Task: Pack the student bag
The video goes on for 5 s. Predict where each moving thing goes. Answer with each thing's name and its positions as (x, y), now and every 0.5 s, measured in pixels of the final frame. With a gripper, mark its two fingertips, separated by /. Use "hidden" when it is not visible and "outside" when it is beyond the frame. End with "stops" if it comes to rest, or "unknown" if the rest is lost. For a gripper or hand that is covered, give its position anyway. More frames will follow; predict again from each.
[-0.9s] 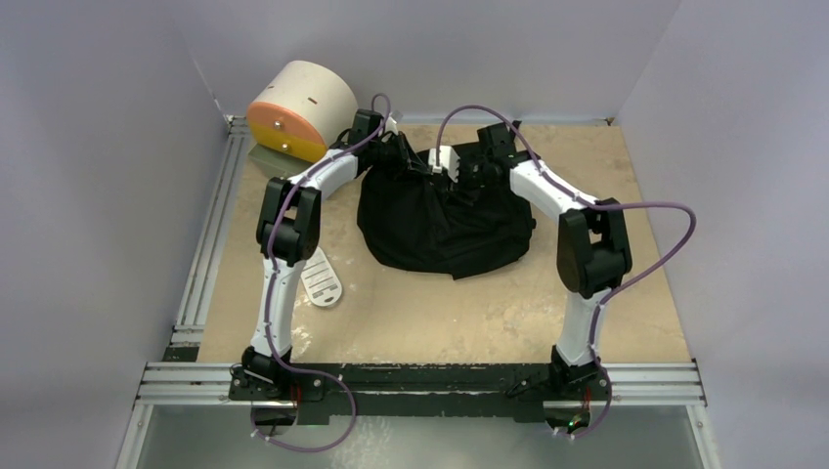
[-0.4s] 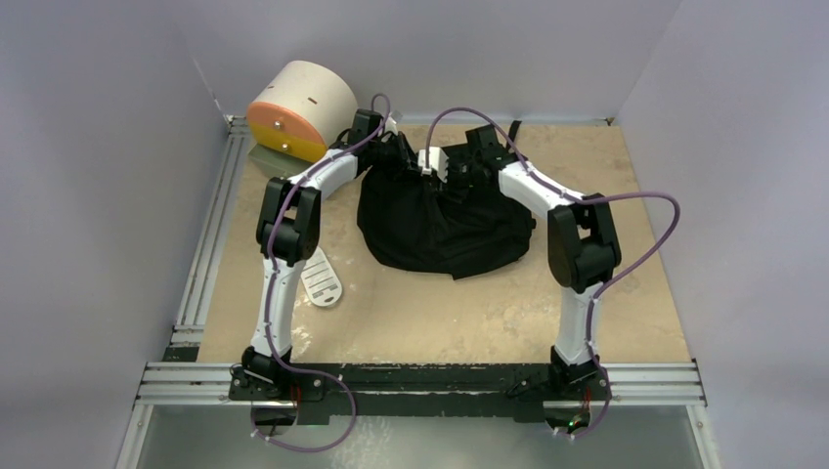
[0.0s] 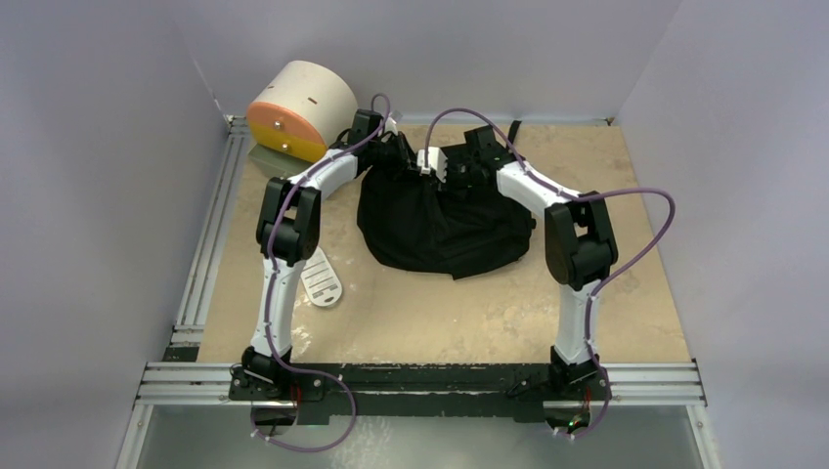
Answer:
robot's left gripper: (429, 174)/(430, 172) (432, 172)/(433, 171) (436, 170)/(437, 169) (435, 172)/(436, 171) (434, 174)/(435, 173) (433, 175)/(434, 174) (432, 176)/(433, 175) (431, 177)/(432, 176) (409, 169)/(417, 163) (400, 155)/(413, 149) (361, 189)/(384, 186)
robot's right gripper: (433, 192)/(433, 192) (439, 196)/(439, 196) (442, 208)/(442, 208) (440, 221)/(440, 221) (444, 231)/(444, 231) (447, 236)/(447, 236) (451, 243)/(451, 243) (452, 250)/(452, 250) (439, 261)/(444, 247) (452, 207)/(470, 196) (453, 191)/(488, 197)

